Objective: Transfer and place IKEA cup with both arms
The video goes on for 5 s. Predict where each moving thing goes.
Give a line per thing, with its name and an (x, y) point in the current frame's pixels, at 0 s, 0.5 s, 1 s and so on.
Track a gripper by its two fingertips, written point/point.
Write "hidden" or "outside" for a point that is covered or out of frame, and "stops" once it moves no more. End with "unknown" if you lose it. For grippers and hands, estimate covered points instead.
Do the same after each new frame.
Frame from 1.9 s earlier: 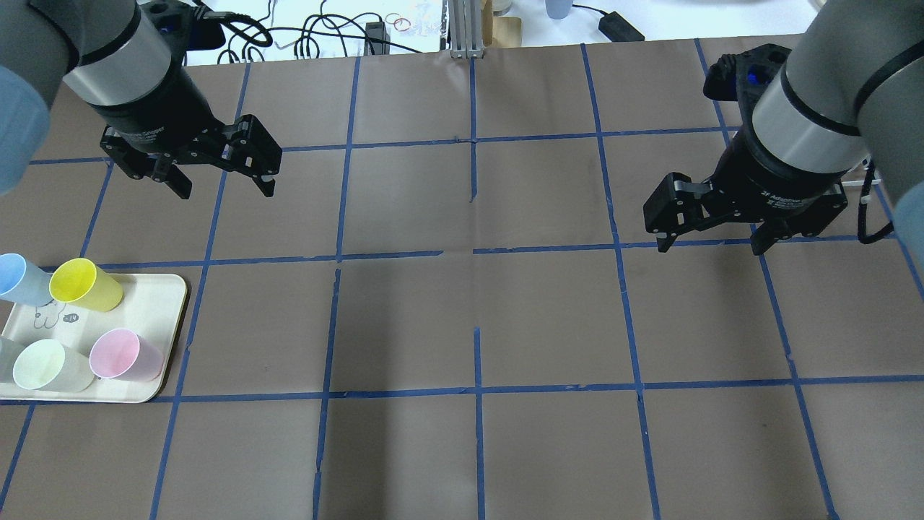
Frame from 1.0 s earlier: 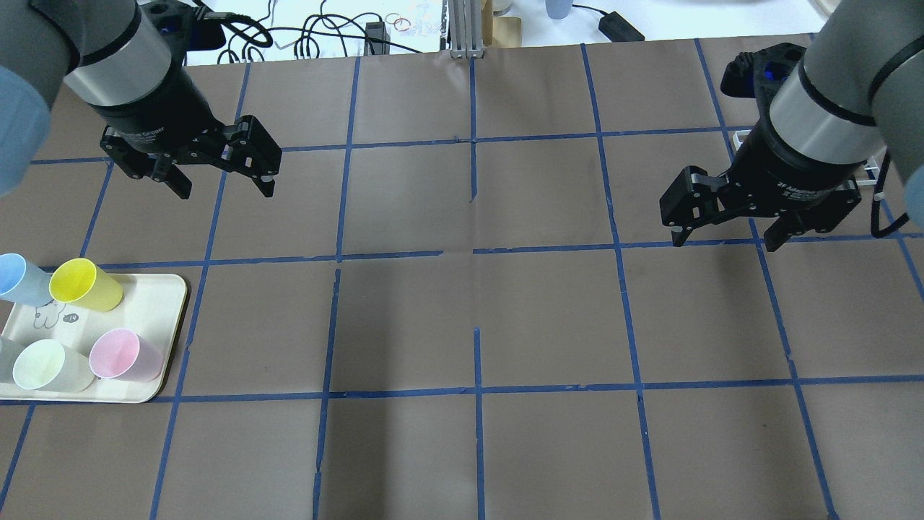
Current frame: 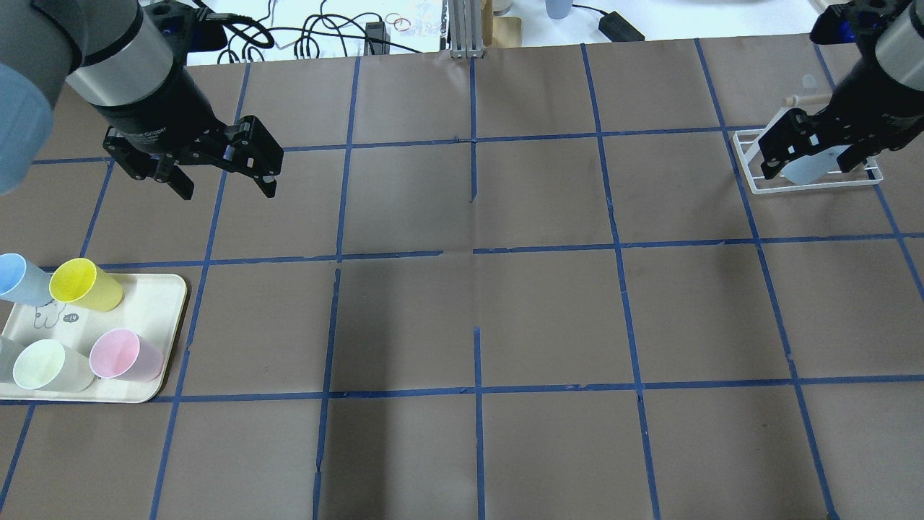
light blue cup: (808, 155) (808, 155) (808, 155) (808, 155) (808, 155) (808, 155) (808, 155) (808, 153) (818, 146) (835, 140) (857, 140)
robot's right gripper: (772, 171)/(842, 164) (815, 165)/(874, 146) (826, 163)/(873, 140) (826, 154)/(871, 128) (818, 158)/(862, 133) (812, 164)/(855, 141) (812, 164)/(850, 143) (816, 161)/(847, 144) (827, 150)/(858, 133) (846, 146)/(879, 127) (880, 144)/(917, 123)

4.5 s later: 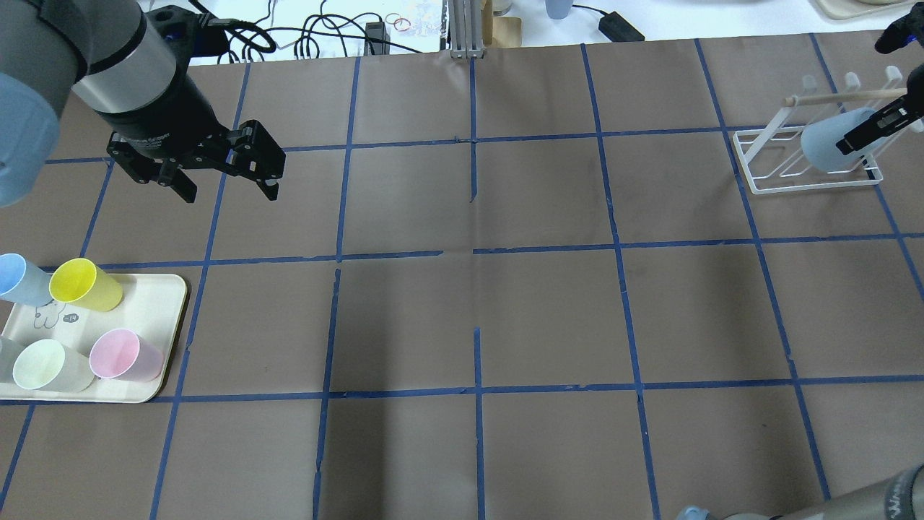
light blue cup: (836, 140) (854, 141) (786, 154) (702, 158) (568, 139) (472, 125) (451, 122) (430, 135) (401, 149) stops
robot's left gripper: (197, 196)/(272, 194) (198, 194)/(273, 191) (226, 201)/(294, 188) (276, 219)/(325, 182) (308, 226)/(330, 171) (335, 225)/(336, 164) (352, 219)/(344, 155) (369, 209)/(363, 146) (381, 209)/(377, 149) (388, 199)/(385, 156) (390, 194)/(389, 163)
robot's right gripper: (847, 146)/(881, 127) (882, 144)/(919, 122) (862, 146)/(901, 128) (687, 164)/(726, 164) (535, 138)/(571, 161) (475, 106)/(497, 151) (464, 104)/(474, 157) (438, 121)/(450, 173) (415, 130)/(430, 183) stops

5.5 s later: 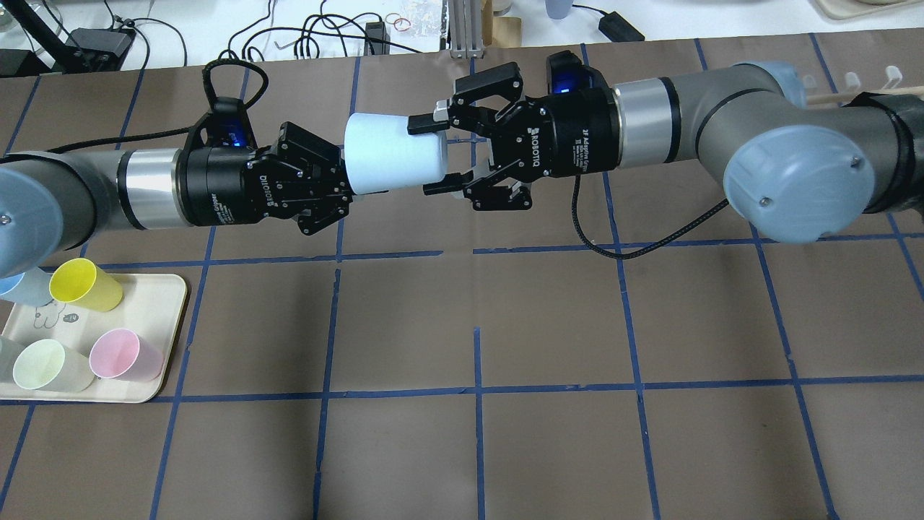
light blue cup: (394, 153) (403, 158) (391, 183) (359, 217) (274, 264) (196, 260) (149, 269) (134, 286) (136, 289) stops
robot's left gripper: (391, 182)/(391, 178) (391, 182)/(391, 178) (386, 186)/(386, 183) (345, 233)/(345, 231) (251, 269)/(253, 268) (166, 254)/(168, 254) (123, 259)/(125, 259) (111, 279)/(112, 279) (114, 281)/(115, 281) (118, 281)/(119, 281) (122, 281)/(123, 281)
robot's right gripper: (408, 131)/(422, 185) (416, 113)/(435, 190) (457, 87)/(470, 167) (528, 89)/(549, 162) (598, 167)/(654, 215) (660, 211)/(738, 233) (665, 222)/(745, 234) (652, 227)/(731, 237) (642, 225)/(722, 232) (649, 222)/(729, 229) (652, 221)/(732, 225)

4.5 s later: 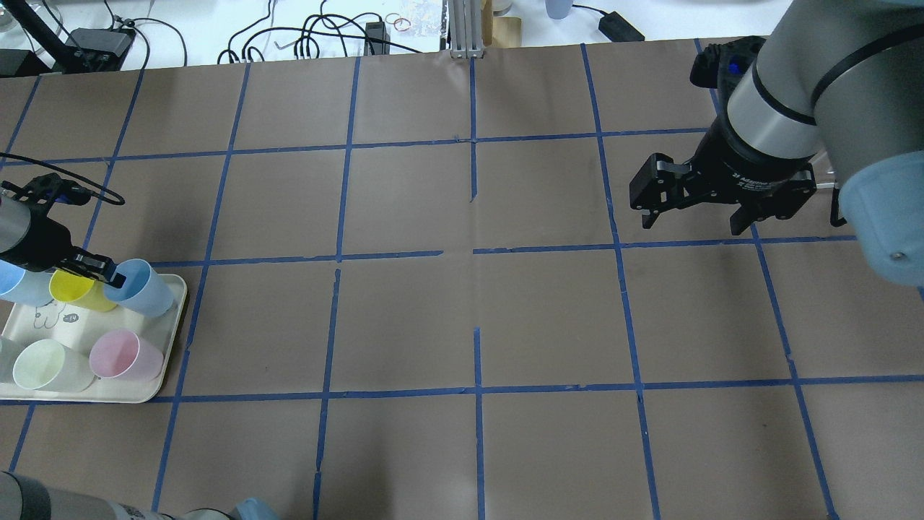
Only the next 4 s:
robot's left gripper: (118, 281)/(119, 281) (122, 281)/(123, 281) (123, 282)/(125, 282) (124, 282)/(126, 282) (115, 280)/(134, 283) (123, 253)/(145, 256) (166, 187)/(206, 186) (207, 147)/(282, 147) (200, 162)/(276, 161)

